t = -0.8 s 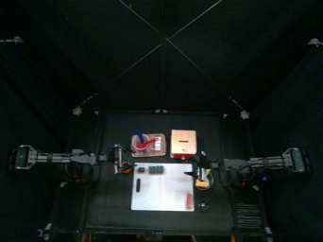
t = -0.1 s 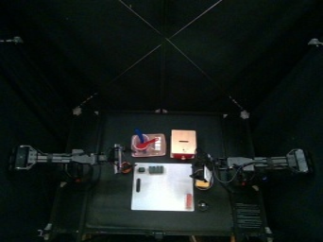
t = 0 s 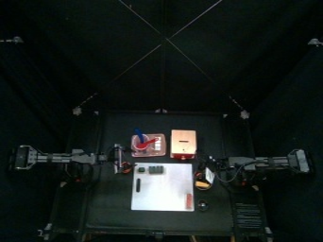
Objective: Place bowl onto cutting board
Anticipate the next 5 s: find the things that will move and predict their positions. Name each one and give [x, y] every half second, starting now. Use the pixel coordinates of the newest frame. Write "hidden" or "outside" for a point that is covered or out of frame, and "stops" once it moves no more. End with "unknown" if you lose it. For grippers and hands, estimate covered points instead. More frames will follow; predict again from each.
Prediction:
dark bowl with toy food: [203, 180] [203, 180] [203, 180] [203, 180] [203, 180] [202, 179] [198, 176] [187, 176] [175, 184] [166, 189] [161, 191]
robot's right gripper: [197, 173] [213, 181] [215, 177] [213, 174] [212, 174] [212, 174] [208, 170] [200, 171] [187, 178] [176, 182] [170, 184]

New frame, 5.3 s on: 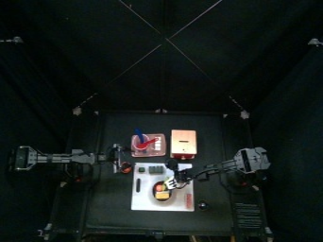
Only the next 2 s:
robot's right gripper: [172, 184] [174, 184] [177, 181] [187, 170] [184, 165]

